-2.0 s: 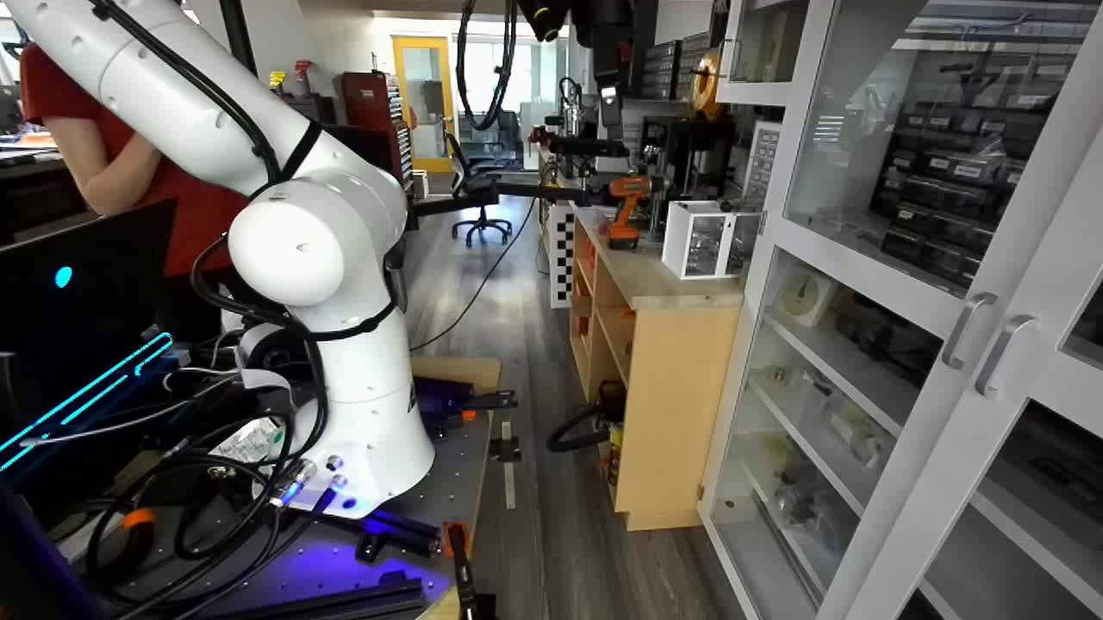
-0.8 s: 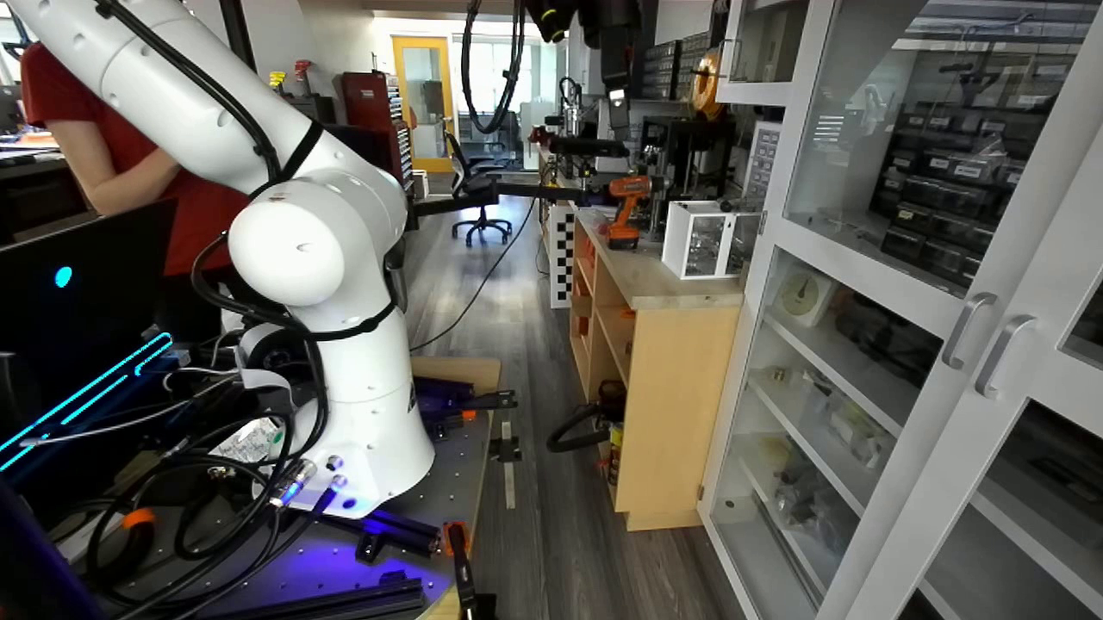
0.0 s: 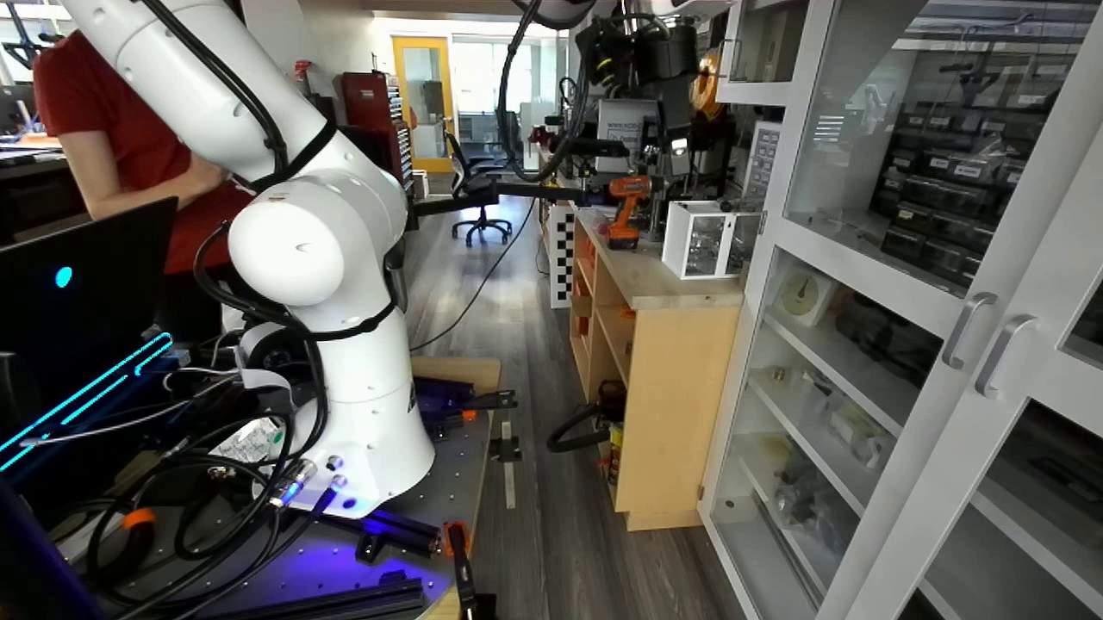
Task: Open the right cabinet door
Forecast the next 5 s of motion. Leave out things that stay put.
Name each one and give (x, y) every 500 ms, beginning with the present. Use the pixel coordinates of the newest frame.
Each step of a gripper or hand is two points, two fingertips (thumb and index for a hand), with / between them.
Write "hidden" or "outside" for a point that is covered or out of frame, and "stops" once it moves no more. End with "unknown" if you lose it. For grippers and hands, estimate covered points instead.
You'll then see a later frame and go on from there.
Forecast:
white VR controller: hidden hidden hidden hidden (212, 135) (214, 135) (167, 80) (178, 96) (190, 112) (209, 124) (203, 107)
human hand on the left: outside outside (179, 107)/(193, 117) (194, 120)/(211, 133) (215, 134)/(239, 152) (225, 129)/(243, 142) (176, 76)/(194, 87) (187, 92)/(204, 104) (201, 105)/(218, 120) (223, 114)/(240, 128) (216, 99)/(234, 112)
gripper: (685, 175)/(679, 180) (702, 191)/(695, 195) (703, 192)/(695, 195) (723, 201)/(712, 202) (766, 228)/(748, 226) (816, 263)/(787, 257) (837, 275)/(804, 265) (840, 282)/(806, 270) (884, 290)/(843, 275) (916, 313)/(869, 294) (953, 326)/(900, 305)

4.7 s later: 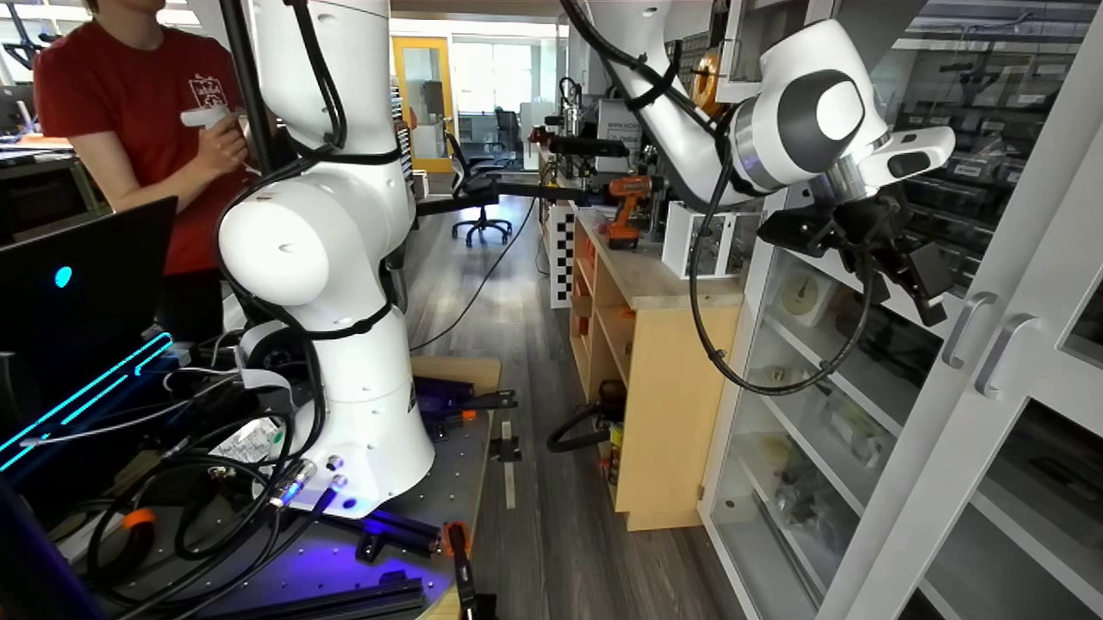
white VR controller: (212, 127) (194, 89) (197, 96) (202, 106) (207, 114) (205, 113) (203, 112) (203, 112) (214, 115) (214, 112) (195, 101)
human hand on the left: (226, 117)/(243, 131) (208, 83)/(225, 95) (211, 90)/(227, 102) (216, 99)/(231, 113) (221, 108)/(238, 122) (219, 108)/(236, 121) (218, 108)/(235, 120) (221, 107)/(236, 117) (232, 108)/(244, 121) (230, 107)/(243, 120) (212, 99)/(227, 111)
gripper: (934, 320)/(884, 301) (964, 332)/(910, 310) (961, 337)/(907, 315) (982, 357)/(924, 333) (1014, 365)/(951, 338) (1013, 374)/(963, 350) (1000, 367)/(981, 358) (982, 360)/(982, 360) (1005, 368)/(979, 358) (1031, 368)/(971, 348) (1012, 371)/(982, 361)

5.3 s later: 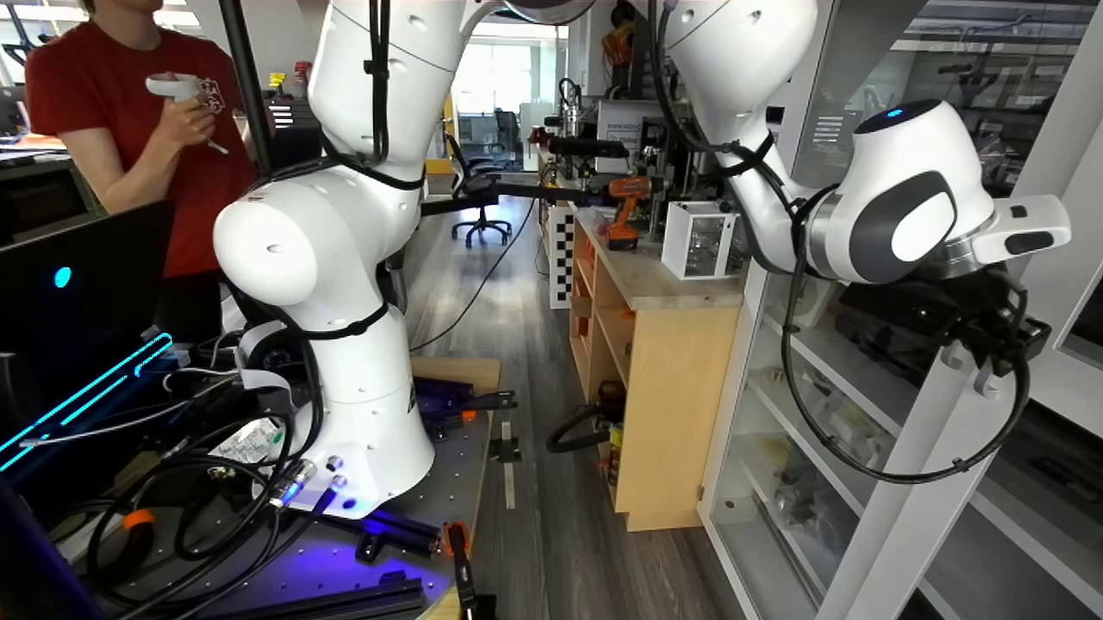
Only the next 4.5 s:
white-framed glass cabinet door: (1027, 439) (1024, 438) (1015, 432) (1006, 428) (995, 424) (986, 422) stops
white VR controller: (179, 98) (139, 95) (107, 104) (78, 108) (74, 109) (103, 108) (110, 95) (104, 74) (90, 58) (81, 55)
human hand on the left: (195, 98)/(212, 108) (153, 95)/(170, 102) (119, 105)/(138, 115) (88, 110)/(107, 122) (83, 113)/(103, 123) (111, 114)/(134, 121) (123, 104)/(146, 112) (119, 86)/(140, 93) (102, 70)/(125, 78) (95, 65)/(117, 74)
gripper: (1007, 371)/(992, 366) (995, 374)/(981, 368) (969, 379)/(955, 373) (945, 387)/(932, 381) (921, 400)/(906, 392) (935, 425)/(885, 402) (933, 440)/(869, 403) (887, 426)/(833, 384) (851, 389)/(801, 351) (836, 373)/(789, 337)

